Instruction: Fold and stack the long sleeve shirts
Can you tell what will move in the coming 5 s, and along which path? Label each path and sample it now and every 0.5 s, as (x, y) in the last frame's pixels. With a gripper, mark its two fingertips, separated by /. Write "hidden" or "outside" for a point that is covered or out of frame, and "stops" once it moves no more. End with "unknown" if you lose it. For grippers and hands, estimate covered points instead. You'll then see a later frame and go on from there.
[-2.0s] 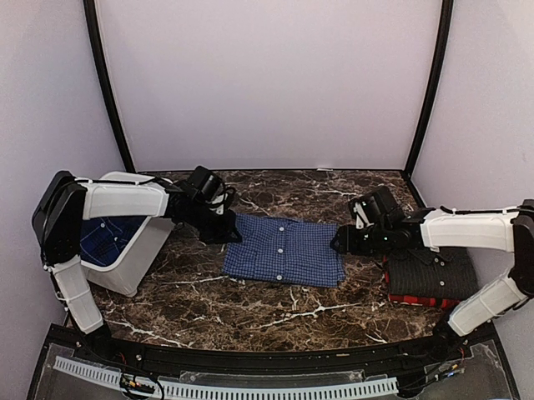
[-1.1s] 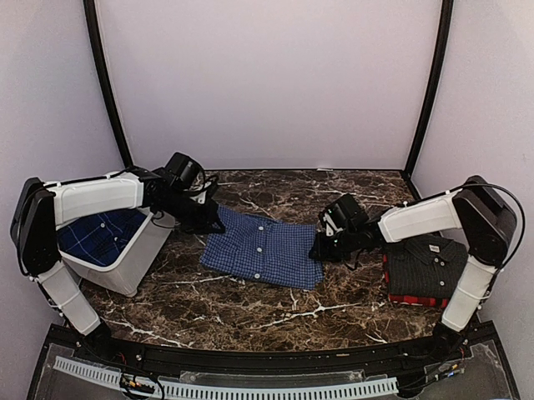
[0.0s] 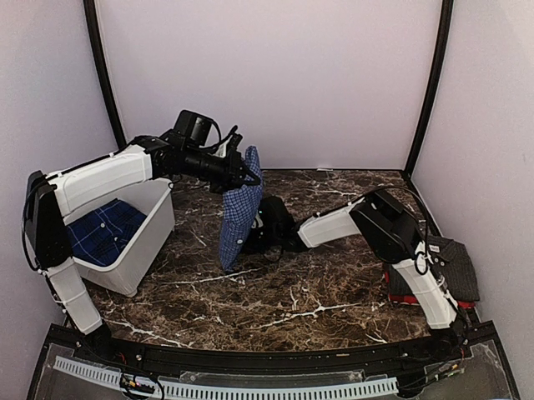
blue checked shirt: (240, 208) (241, 212) (251, 223) (272, 243) (274, 245) (274, 245) (275, 245) (290, 244) (283, 244) (266, 261) (264, 267)
robot's left gripper: (258, 183)/(259, 182) (260, 185)/(261, 184) (265, 191)/(266, 191) (314, 229)/(328, 225) (271, 213)/(288, 208) (221, 228)/(239, 224) (217, 232)/(235, 229) (223, 237)/(241, 233) (237, 245)/(246, 242) (222, 274)/(224, 274) (205, 267)/(219, 264)
robot's right gripper: (227, 244)/(229, 245) (235, 243)/(239, 246) (269, 238)/(275, 241) (332, 209)/(346, 216) (323, 235)/(342, 241) (313, 241)/(327, 244) (322, 243)/(322, 243) (336, 244)/(336, 244) (330, 242)/(330, 242) (308, 252)/(308, 252) (313, 252)/(323, 252)

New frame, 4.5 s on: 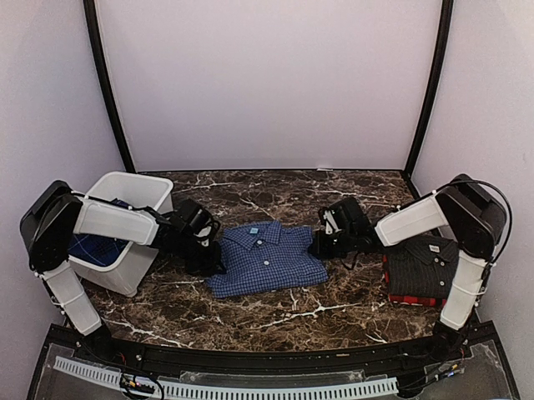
blue checked shirt: (266, 260) (264, 267) (264, 267) (264, 267) (264, 267) (271, 263) (274, 261) (274, 261) (274, 259) (260, 261) (244, 264)
robot's left gripper: (224, 272)/(225, 272) (205, 269)/(218, 266) (205, 251)/(218, 249) (206, 252)/(216, 250) (219, 246)/(219, 245) (219, 239)/(219, 239) (234, 235)/(236, 234) (267, 250)/(268, 249) (268, 248)/(270, 248) (266, 249)/(268, 249) (237, 256)/(240, 256)
robot's right gripper: (309, 251)/(309, 251) (314, 254)/(324, 255) (298, 234)/(308, 234) (298, 239)/(305, 238) (302, 236)/(302, 236) (315, 234)/(315, 234) (312, 237)/(312, 237) (313, 234)/(322, 234) (316, 252)/(323, 252) (317, 278)/(325, 276) (289, 282)/(296, 281)

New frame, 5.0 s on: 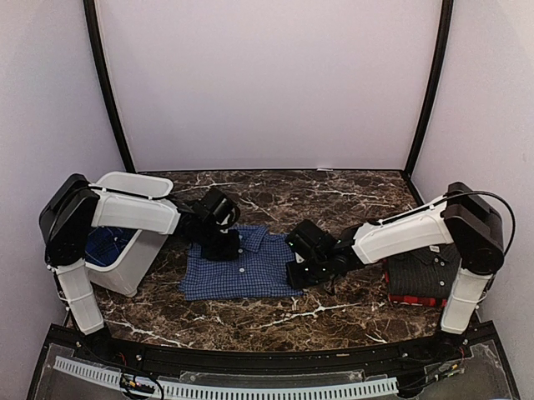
dark gray striped shirt: (431, 267) (431, 267) (431, 267) (431, 267) (430, 267) (414, 261) (374, 237) (356, 228) (347, 225) stops
red and black plaid shirt: (429, 274) (429, 274) (429, 274) (429, 274) (429, 274) (412, 268) (372, 245) (355, 236) (347, 232) stops
robot's left gripper: (236, 256)/(238, 256) (238, 239)/(247, 238) (240, 221)/(253, 219) (238, 217)/(251, 216) (235, 215)/(247, 213) (229, 211)/(242, 208) (226, 209)/(238, 206) (222, 213)/(235, 210) (206, 223)/(222, 220) (183, 248)/(203, 245) (183, 267)/(205, 263)
robot's right gripper: (288, 282)/(295, 281) (302, 266)/(321, 264) (365, 245)/(388, 245) (381, 250)/(398, 249) (388, 249)/(389, 249) (372, 242)/(373, 242) (332, 216)/(332, 216) (301, 208)/(302, 209) (289, 196)/(304, 199) (280, 240)/(299, 240) (282, 262)/(300, 261)

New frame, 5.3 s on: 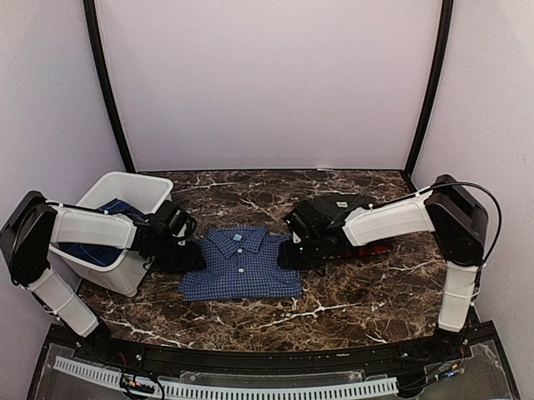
blue checked shirt: (241, 265) (238, 262) (235, 250) (259, 223) (312, 209) (342, 210) (347, 215) stops
robot's left gripper: (188, 269)/(205, 266) (199, 268)/(200, 267) (201, 244)/(203, 244) (219, 218)/(221, 217) (286, 206)/(288, 205) (312, 205)/(314, 205) (306, 222)/(309, 221) (287, 221)/(302, 216) (279, 213)/(297, 207) (253, 202)/(278, 196) (225, 195)/(255, 188)
robot's right gripper: (278, 263)/(295, 263) (280, 262)/(282, 262) (270, 242)/(271, 242) (288, 206)/(288, 206) (349, 191)/(350, 191) (377, 190)/(378, 190) (383, 205)/(385, 206) (387, 196)/(398, 198) (366, 196)/(377, 198) (307, 227)/(329, 225) (276, 262)/(306, 258)

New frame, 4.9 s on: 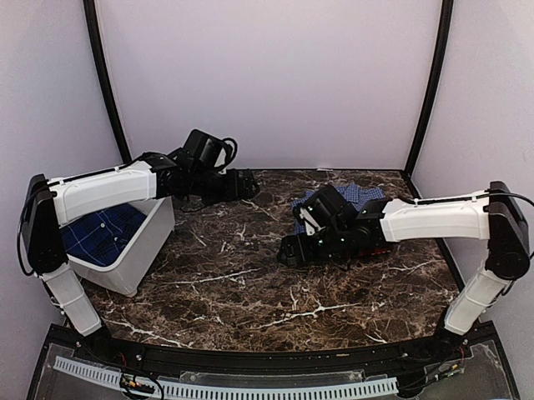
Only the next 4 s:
blue checked shirt: (346, 217) (346, 217) (350, 213) (363, 196) (379, 184) (384, 181) stops
dark gray striped shirt: (345, 223) (345, 223) (349, 219) (363, 204) (378, 192) (384, 188) hidden hidden hidden
red and black plaid shirt: (345, 231) (345, 231) (349, 227) (363, 212) (378, 199) (384, 195) hidden hidden hidden
robot's left gripper: (228, 196)/(259, 189) (216, 193)/(247, 186) (212, 192)/(242, 185) (210, 191)/(241, 184) (209, 190)/(240, 183) (209, 191)/(239, 184) (208, 191)/(239, 183) (203, 195)/(233, 189) (201, 193)/(229, 187)
robot's right gripper: (279, 258)/(309, 254) (273, 268)/(304, 266) (287, 251)/(316, 254) (309, 228)/(335, 233) (327, 207)/(351, 213) (336, 204)/(360, 210) (328, 204)/(353, 209) (298, 199)/(325, 200) (300, 184)/(326, 184)

